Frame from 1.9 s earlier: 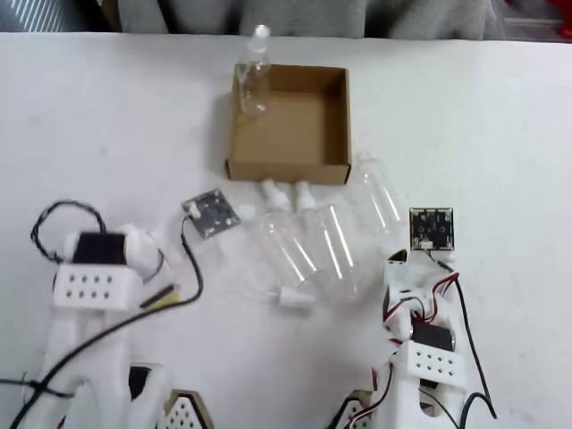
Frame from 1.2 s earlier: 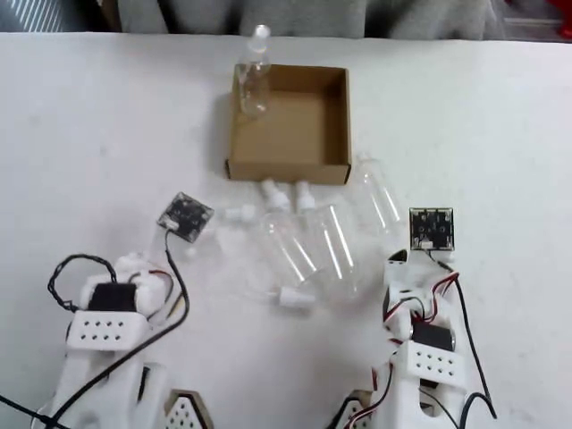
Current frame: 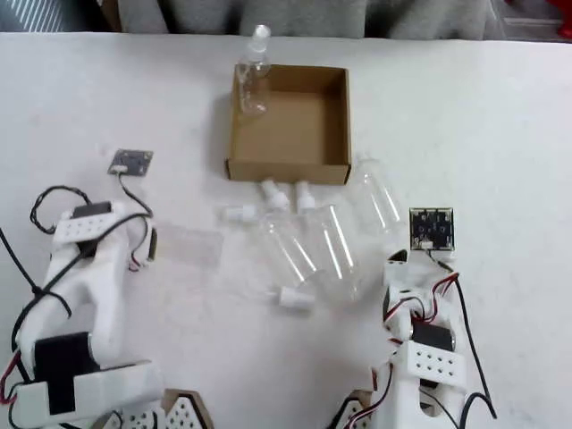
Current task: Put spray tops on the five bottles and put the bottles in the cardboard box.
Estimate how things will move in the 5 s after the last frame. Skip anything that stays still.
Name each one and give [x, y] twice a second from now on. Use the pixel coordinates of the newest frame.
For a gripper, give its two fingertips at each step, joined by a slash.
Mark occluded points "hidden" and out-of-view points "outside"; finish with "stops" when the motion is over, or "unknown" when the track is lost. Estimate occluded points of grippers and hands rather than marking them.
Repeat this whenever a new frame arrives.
clear plastic bottle: [181, 245] [177, 241] [170, 238] [166, 237] [164, 238] [164, 238] [164, 238] [164, 238] [164, 238] [162, 233] [160, 229]
left gripper: [127, 232]/[145, 235] [136, 215]/[157, 215] [142, 201]/[175, 196] [103, 216]/[146, 204] [116, 217]/[158, 201] [126, 226]/[170, 210] [136, 234]/[182, 218] [139, 240]/[188, 223] [137, 238]/[197, 214] [138, 229]/[191, 212] [139, 221]/[186, 210]

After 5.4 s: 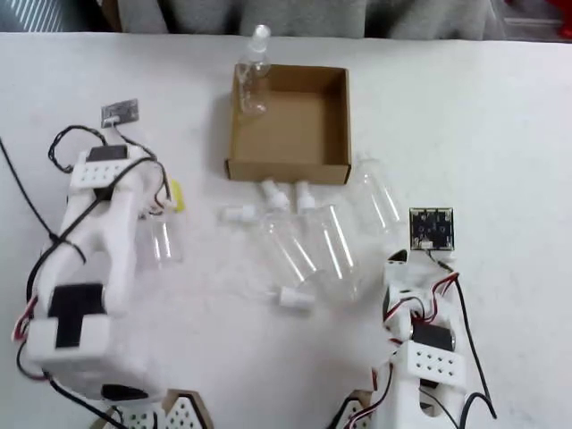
clear plastic bottle: [158, 225] [146, 210] [135, 194] [126, 187] [132, 214] [130, 225] [129, 229] stops
left gripper: [139, 214]/[181, 208] [127, 194]/[172, 188] [115, 175]/[163, 169] [106, 167]/[156, 159] [114, 205]/[161, 190] [111, 218]/[153, 204] [110, 223]/[151, 209] stops
right gripper: [404, 254]/[415, 256] [404, 254]/[415, 256] [404, 254]/[415, 256] [397, 254]/[408, 255] [360, 256]/[372, 251] [312, 298]/[322, 277] [294, 316]/[301, 287] [296, 312]/[300, 290] [321, 309]/[325, 292] [361, 308]/[367, 292] [407, 309]/[414, 295]

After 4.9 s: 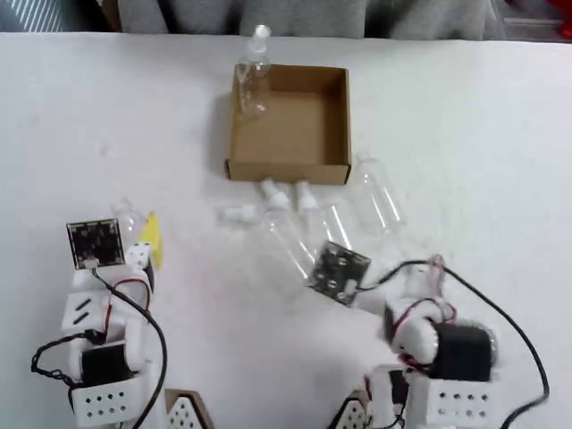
white spray top: hidden hidden hidden hidden hidden hidden [501, 303] [509, 293] [508, 276] [499, 257] [490, 242]
right gripper: [393, 307]/[400, 292] [449, 316]/[459, 304] [465, 317]/[475, 305] [490, 294]/[501, 283] [494, 292]/[509, 278] [501, 299]/[523, 283] [509, 306]/[533, 298] [518, 295]/[541, 294] [517, 278]/[539, 281] [509, 259]/[532, 263] [495, 234]/[519, 237]

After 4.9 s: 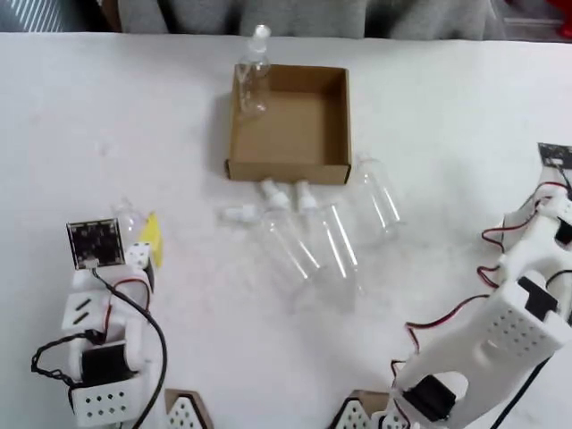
clear plastic bottle: [130, 231] [130, 231] [130, 231] [132, 231] [135, 231] [135, 231] [135, 231] [136, 230] [143, 230] [213, 200] [248, 228]
white spray top: [496, 243] [467, 238] [456, 242] [453, 233] [449, 221] [451, 223] [452, 223] [454, 214] [462, 182] [463, 132] [407, 93]
left gripper: [112, 224]/[153, 212] [112, 224]/[153, 212] [112, 224]/[153, 212] [113, 224]/[155, 212] [116, 223]/[157, 212] [116, 223]/[157, 212] [116, 223]/[157, 212] [117, 223]/[159, 212] [123, 223]/[165, 212] [192, 181]/[250, 183] [235, 204]/[290, 215]
right gripper: [503, 238]/[527, 241] [463, 218]/[488, 220] [465, 225]/[490, 227] [463, 222]/[488, 225] [456, 217]/[481, 220] [446, 223]/[471, 226] [442, 223]/[466, 225] [444, 214]/[464, 216] [452, 182]/[473, 185] [450, 145]/[476, 146] [382, 96]/[423, 98]

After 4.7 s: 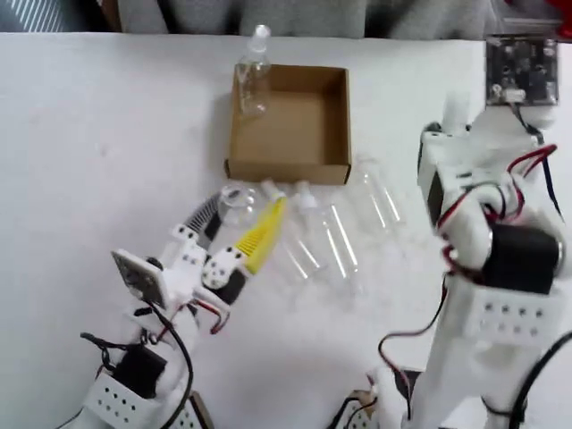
clear plastic bottle: [239, 212] [255, 240] [255, 245] stops
white spray top: [456, 118] [374, 77] [312, 87] [292, 109] [287, 119] [288, 117] [290, 113] [285, 112] [277, 128] [265, 159] [258, 183]
left gripper: [222, 191]/[285, 198] [243, 213]/[293, 226] [248, 216]/[292, 236] stops
right gripper: [434, 124]/[472, 127] [347, 78]/[390, 79] [288, 87]/[327, 83] [271, 109]/[307, 103] [266, 119]/[301, 112] [267, 117]/[302, 110] [268, 113]/[303, 106] [263, 112]/[298, 105] [258, 129]/[290, 123] [248, 162]/[277, 154] [242, 188]/[269, 177]

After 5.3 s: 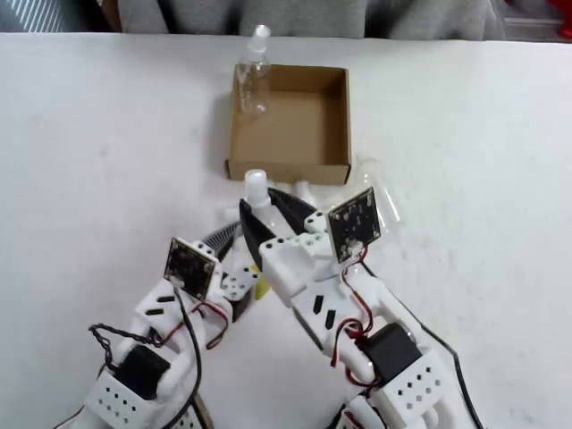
clear plastic bottle: [256, 248] [256, 248] [257, 250] [256, 249] [254, 247] [254, 247] [255, 247] [253, 243] [240, 228] [219, 205] [202, 174]
white spray top: [257, 194] [264, 202] [267, 213] [266, 211] [261, 209] [263, 204] [264, 201] [262, 200] [243, 190] [213, 175] [184, 154]
left gripper: [248, 219]/[291, 240] [248, 220]/[291, 240] [250, 221]/[293, 241] [248, 220]/[292, 240] [245, 219]/[290, 237] [245, 219]/[290, 237] [246, 219]/[290, 237] [244, 217]/[288, 236] [226, 201]/[275, 216] [199, 176]/[257, 184] [170, 150]/[244, 151]
right gripper: [241, 198]/[269, 188] [247, 208]/[275, 198] [248, 215]/[281, 206] [247, 214]/[280, 205] [242, 214]/[273, 202] [241, 222]/[278, 201] [244, 225]/[297, 191] [287, 221]/[351, 195] [339, 233]/[390, 219] [381, 255]/[408, 250] [387, 258]/[408, 254]

